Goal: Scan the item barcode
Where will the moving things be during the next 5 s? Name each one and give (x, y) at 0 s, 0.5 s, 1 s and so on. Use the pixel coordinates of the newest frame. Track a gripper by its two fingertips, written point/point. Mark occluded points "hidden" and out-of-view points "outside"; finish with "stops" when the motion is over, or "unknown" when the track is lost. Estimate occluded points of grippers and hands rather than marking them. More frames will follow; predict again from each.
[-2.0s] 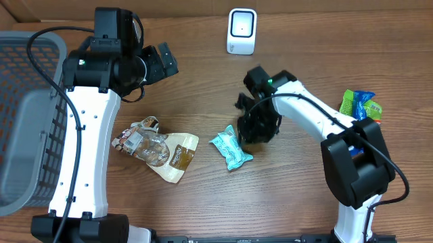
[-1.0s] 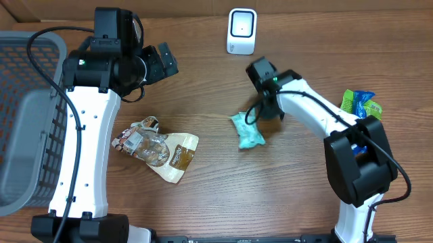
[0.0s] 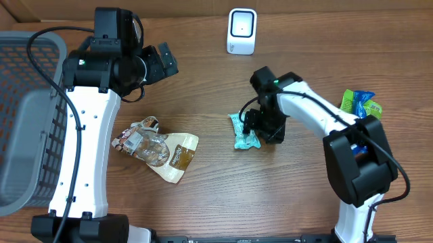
teal snack packet: (244, 130) (261, 119) (267, 103) (266, 103) (265, 101) (263, 100) (265, 104) (267, 108) (263, 113) (260, 111) (266, 92)
robot's right gripper: (246, 138)/(266, 143) (267, 117)/(292, 113) (272, 94)/(302, 101) (268, 96)/(286, 114) (270, 100)/(281, 114) (275, 99)/(275, 99) (276, 98)/(294, 101) (269, 103)/(286, 104) (267, 110)/(275, 111) (270, 114)/(271, 114) (277, 80)/(277, 80)

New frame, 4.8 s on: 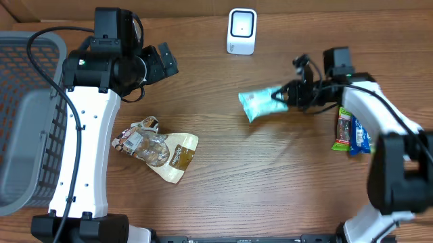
teal snack packet: (263, 103) (270, 76) (256, 71) (258, 38) (261, 14) (259, 18) (250, 18) (253, 17) (258, 17) stops
robot's right gripper: (274, 94)/(274, 94) (284, 69)/(284, 69) (268, 66)/(268, 66) (275, 32)/(275, 32) (272, 7)/(272, 7) (263, 19)/(263, 19) (254, 15)/(254, 15) (253, 15)/(253, 15) (259, 16)/(259, 16) (258, 17)/(258, 17) (259, 13)/(259, 13)

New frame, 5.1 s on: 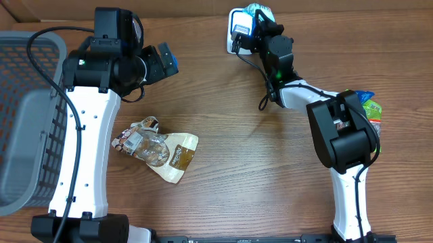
teal snack packet: (258, 14) (254, 24) (218, 68) (298, 87) (353, 103) (370, 114) (387, 125) (392, 128) stops
beige and brown pouch with clear window: (158, 149) (158, 149) (158, 149) (158, 149) (158, 149) (158, 149) (158, 149) (158, 149) (158, 149) (170, 130) (194, 121)
robot's right gripper: (258, 14)/(258, 14) (250, 23)/(250, 23) (235, 64)/(235, 64) (313, 105)/(313, 105) (404, 109)/(404, 109) (403, 90)/(417, 122) (286, 61)/(312, 68) (192, 108)/(210, 98) (162, 140)/(177, 124) (172, 131)/(186, 122) (198, 126)/(221, 125)

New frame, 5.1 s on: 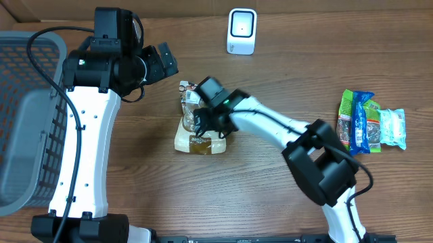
beige and brown pouch with clear window: (198, 120) (218, 109) (209, 109) (225, 104) (236, 81) (242, 87) (241, 94) (242, 94) (251, 80) (269, 23) (265, 18)
robot's right gripper: (200, 125)/(224, 125) (215, 103)/(238, 107) (213, 113)/(214, 113) (230, 109)/(230, 109) (245, 79)/(245, 79) (249, 86)/(249, 86) (248, 103)/(248, 103) (247, 101)/(247, 101) (265, 85)/(265, 85) (288, 20)/(288, 20) (278, 16)/(278, 16)

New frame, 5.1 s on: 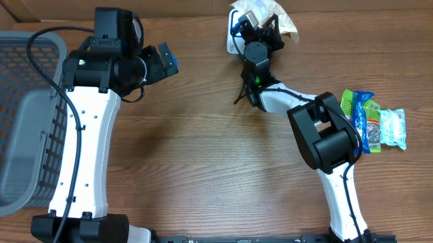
beige and brown pouch with clear window: (264, 16) (269, 13) (264, 16) (262, 18) (260, 16) (251, 24) (236, 62) (262, 86) (338, 73) (368, 85) (385, 102)
robot's right gripper: (276, 19)/(276, 19) (281, 14)/(281, 14) (272, 17)/(272, 17) (271, 19)/(271, 19) (269, 19)/(269, 19) (270, 20)/(270, 20) (245, 62)/(245, 62) (233, 88)/(233, 88) (335, 72)/(335, 72) (427, 98)/(427, 98) (409, 112)/(411, 115)

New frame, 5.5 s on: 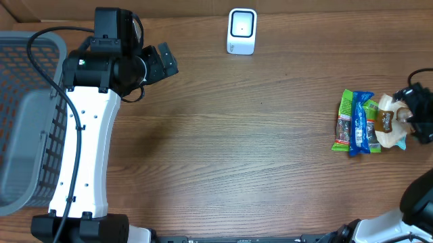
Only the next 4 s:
robot's right gripper: (395, 101)/(414, 131) (393, 78)/(424, 106) (331, 117)/(366, 131) (335, 103)/(373, 119) (341, 111)/(385, 107) (319, 131)/(358, 123) (312, 141)/(347, 133) stops

